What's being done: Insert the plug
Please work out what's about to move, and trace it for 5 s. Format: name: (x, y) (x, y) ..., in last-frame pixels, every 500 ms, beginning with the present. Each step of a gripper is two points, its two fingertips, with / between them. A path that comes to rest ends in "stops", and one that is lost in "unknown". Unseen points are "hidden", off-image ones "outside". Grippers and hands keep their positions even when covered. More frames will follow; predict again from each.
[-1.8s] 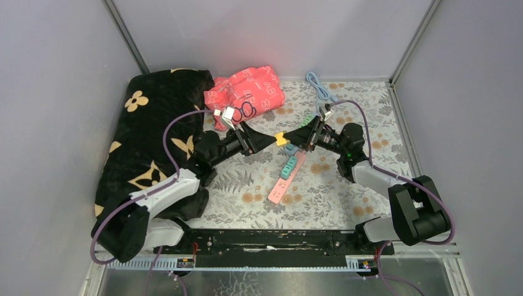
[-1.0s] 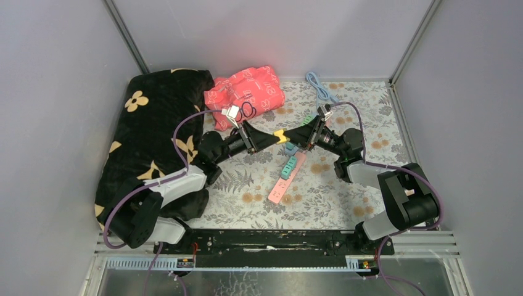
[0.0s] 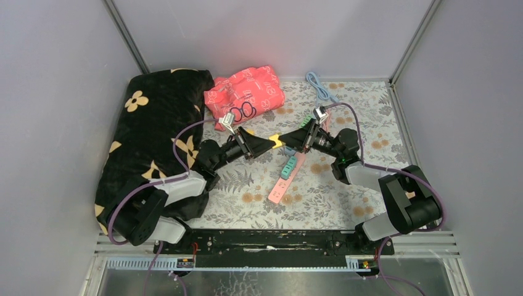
yellow plug cube: (276, 141) (271, 143) (274, 160) (277, 174) (277, 184) stops
robot's left gripper: (275, 142)/(275, 141) (268, 145)/(270, 144) (271, 158)/(276, 158) (271, 175)/(276, 176) (274, 184)/(279, 186) (275, 179)/(281, 181) stops
robot's right gripper: (279, 138)/(279, 139) (279, 148)/(283, 151) (288, 162)/(295, 164) (292, 173)/(300, 175) (292, 181)/(298, 184) (289, 182)/(294, 185) (289, 184)/(293, 186) stops

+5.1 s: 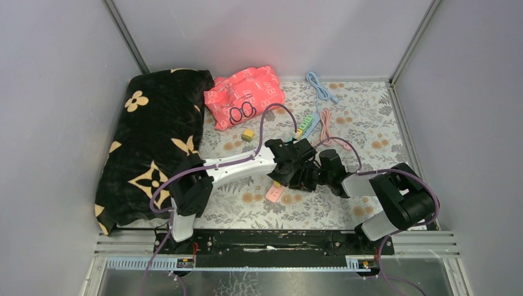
robot's left gripper: (276, 179)/(281, 182) (274, 179)/(279, 181) (275, 181)/(281, 183) (275, 182)/(280, 184) (276, 180)/(281, 183) (269, 182)/(281, 187) (254, 157)/(275, 162) (236, 139)/(257, 140) (238, 134)/(254, 135) (240, 132)/(251, 132) (241, 136)/(250, 136)
robot's right gripper: (285, 184)/(289, 186) (285, 184)/(288, 186) (285, 184)/(288, 186) (285, 184)/(288, 186) (285, 184)/(289, 186) (286, 184)/(290, 186) (289, 175)/(299, 179) (296, 157)/(314, 158) stops

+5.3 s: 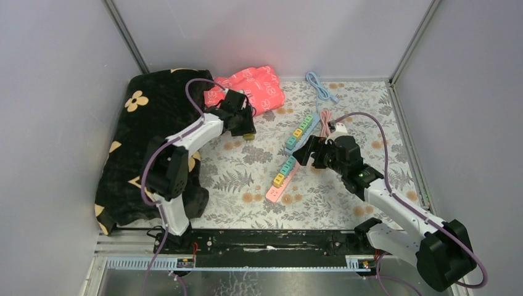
yellow plug cube: (248, 135) (260, 134) (270, 134) (277, 134) (279, 133) (277, 132) (279, 135) (279, 141) (276, 146) stops
robot's left gripper: (245, 133)/(254, 130) (254, 131)/(261, 126) (271, 133)/(275, 127) (276, 132)/(280, 125) (278, 132)/(282, 125) (274, 133)/(281, 122) (253, 124)/(266, 117) (250, 133)/(265, 139) (261, 145)/(268, 157) (270, 147)/(274, 156) (275, 149)/(277, 154)
robot's right gripper: (294, 154)/(311, 155) (289, 146)/(305, 146) (279, 143)/(293, 141) (274, 140)/(288, 137) (276, 134)/(282, 133) (275, 137)/(281, 135) (284, 137)/(289, 134) (282, 145)/(285, 142) (279, 151)/(279, 147) stops

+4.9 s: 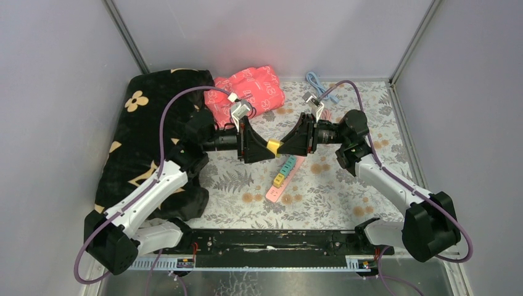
yellow plug cube: (274, 147) (275, 148) (269, 160) (263, 172) (265, 179) (267, 185) (268, 186) (269, 186) hidden hidden hidden
robot's left gripper: (274, 148)/(276, 154) (275, 150)/(276, 154) (264, 157)/(267, 160) (259, 175)/(264, 177) (260, 183)/(265, 185) (261, 188)/(267, 190) (262, 191)/(267, 194) (263, 189)/(269, 191) (267, 191)/(272, 193) stops
robot's right gripper: (277, 149)/(276, 145) (278, 151)/(277, 146) (281, 157)/(283, 148) (288, 170)/(295, 165) (291, 182)/(298, 183) (286, 187)/(292, 189) (284, 187)/(288, 189) stops

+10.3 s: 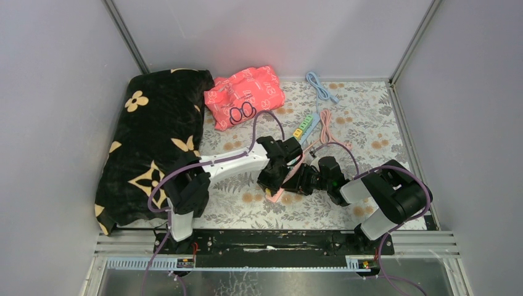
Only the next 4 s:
yellow plug cube: (270, 191) (270, 192) (270, 192) (270, 192) (270, 192) (270, 191) (268, 188) (265, 185) (259, 183)
robot's left gripper: (266, 190)/(272, 193) (267, 190)/(273, 194) (267, 190)/(272, 194) (266, 190)/(271, 193) (267, 191)/(272, 194) (266, 190)/(272, 193) (267, 180)/(278, 186) (264, 175)/(281, 182) (249, 175)/(267, 177)

